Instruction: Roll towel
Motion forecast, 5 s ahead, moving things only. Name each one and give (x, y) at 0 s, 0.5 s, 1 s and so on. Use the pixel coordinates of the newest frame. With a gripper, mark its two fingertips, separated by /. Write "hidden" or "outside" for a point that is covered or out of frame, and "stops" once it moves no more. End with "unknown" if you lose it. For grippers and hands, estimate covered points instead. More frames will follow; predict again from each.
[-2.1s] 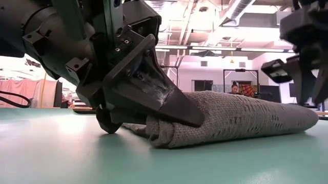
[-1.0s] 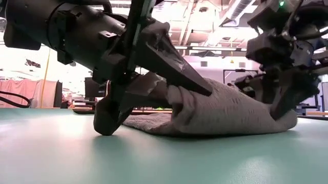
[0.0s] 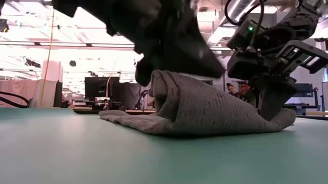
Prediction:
grey towel: (208, 110) (209, 123) (215, 122) (223, 126) (218, 131) (208, 132) (203, 133) (204, 132) (205, 131) (210, 126) (210, 125)
left gripper: (223, 74)/(201, 76) (204, 120)/(190, 117) (209, 122)/(195, 119) (213, 125)/(199, 122) (207, 129)/(193, 125) (195, 138)/(183, 130) (190, 141)/(178, 132) (196, 137)/(182, 130) (201, 133)/(186, 127) (205, 129)/(185, 123) (217, 87)/(196, 86)
right gripper: (266, 120)/(258, 111) (268, 120)/(259, 112) (287, 98)/(257, 101) (237, 72)/(219, 82) (204, 101)/(193, 97) (197, 95)/(186, 95) (197, 93)/(187, 95) (208, 99)/(197, 99) (219, 105)/(207, 103) (227, 85)/(214, 85) (288, 78)/(260, 74)

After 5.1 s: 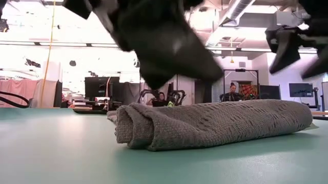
grey towel: (210, 125) (209, 125) (207, 125) (206, 125) (206, 125) (209, 124) (237, 121) (250, 130) (247, 130) (243, 126) (238, 122)
left gripper: (220, 77)/(199, 77) (195, 79)/(179, 82) (170, 81)/(160, 88) (148, 86)/(137, 95) (163, 107)/(146, 110) (172, 122)/(156, 118) (249, 103)/(224, 105) (276, 121)/(246, 122) (261, 103)/(236, 110) (240, 72)/(222, 89) (218, 42)/(208, 67)
right gripper: (303, 78)/(272, 72) (306, 100)/(275, 88) (308, 122)/(278, 104) (307, 135)/(277, 113) (306, 135)/(274, 113) (312, 134)/(280, 113) (325, 123)/(287, 104) (327, 125)/(304, 112) (325, 125)/(305, 114) (321, 123)/(301, 114) (318, 122)/(297, 114)

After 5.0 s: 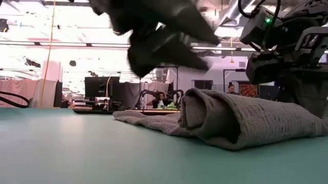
grey towel: (238, 122) (239, 124) (239, 126) (247, 130) (254, 131) (259, 139) (259, 139) (238, 134) (240, 128) (243, 122) (239, 117)
left gripper: (218, 42)/(208, 67) (219, 67)/(207, 88) (233, 100)/(218, 107) (254, 123)/(234, 123) (253, 124)/(235, 124) (245, 129)/(228, 128) (243, 129)/(226, 128) (214, 124)/(200, 123) (223, 82)/(207, 82) (232, 40)/(215, 41) (224, 48)/(208, 49)
right gripper: (318, 122)/(297, 114) (318, 122)/(297, 114) (318, 122)/(297, 114) (322, 120)/(301, 114) (327, 92)/(309, 101) outside outside outside outside (327, 115)/(323, 105) (322, 116)/(314, 107)

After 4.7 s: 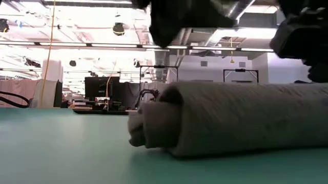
grey towel: (243, 119) (236, 116) (228, 112) (229, 114) (233, 122) (232, 122) (231, 122) (231, 123) (231, 121) (243, 118) (249, 121)
left gripper: (236, 23)/(218, 25) (217, 64)/(201, 65) (197, 105)/(184, 105) (219, 50)/(203, 47) (203, 117)/(191, 114) (202, 118)/(189, 116) (200, 119)/(188, 117) (203, 107)/(190, 105) (212, 73)/(196, 72) (240, 108)/(224, 108) (242, 109)/(228, 109)
right gripper: (327, 115)/(323, 105) (317, 116)/(308, 109) (306, 118)/(293, 112) (300, 117)/(289, 111) (296, 118)/(286, 112) (312, 102)/(299, 97) (327, 87)/(312, 81) (327, 118)/(307, 111) (327, 120)/(323, 112) (327, 112)/(320, 107) (327, 113)/(318, 108)

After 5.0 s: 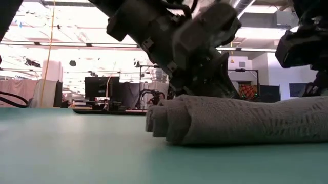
grey towel: (249, 121) (249, 121) (248, 117) (230, 110) (206, 107) (200, 109) (198, 112) (197, 116) (188, 116) stops
left gripper: (242, 109)/(228, 109) (248, 109)/(234, 109) (244, 111)/(231, 110) (246, 98)/(231, 99) (215, 98)/(202, 99) (211, 103)/(198, 103) (216, 108)/(202, 107) (220, 112)/(207, 111) (202, 109)/(191, 109) (202, 109)/(191, 109) (207, 109)/(196, 109)
right gripper: (327, 113)/(318, 108) (327, 113)/(318, 108) (327, 113)/(313, 108) (301, 112)/(288, 107) (281, 116)/(270, 109) (276, 115)/(265, 110) (274, 114)/(263, 110) (272, 112)/(261, 109) (289, 94)/(268, 92) (295, 96)/(269, 90) (274, 121)/(256, 111)

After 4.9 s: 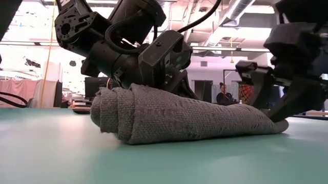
grey towel: (184, 117) (204, 119) (224, 121) (225, 122) (220, 121) (220, 121) (221, 120) (225, 120) (224, 117) (212, 111) (208, 112)
left gripper: (202, 109)/(191, 109) (225, 109)/(213, 109) (249, 109)/(235, 109) (239, 110)/(225, 110) (220, 109)/(208, 109) (222, 108)/(210, 108) (222, 107)/(210, 107) (222, 105)/(209, 105) (230, 73)/(213, 74) (255, 43)/(233, 45) (265, 62)/(244, 64)
right gripper: (270, 121)/(251, 110) (292, 118)/(274, 111) (314, 116)/(297, 111) (313, 112)/(295, 109) outside (327, 92)/(327, 87) (327, 118)/(311, 109) (327, 118)/(325, 108) (327, 110)/(313, 103) (324, 113)/(300, 106) (318, 117)/(295, 109)

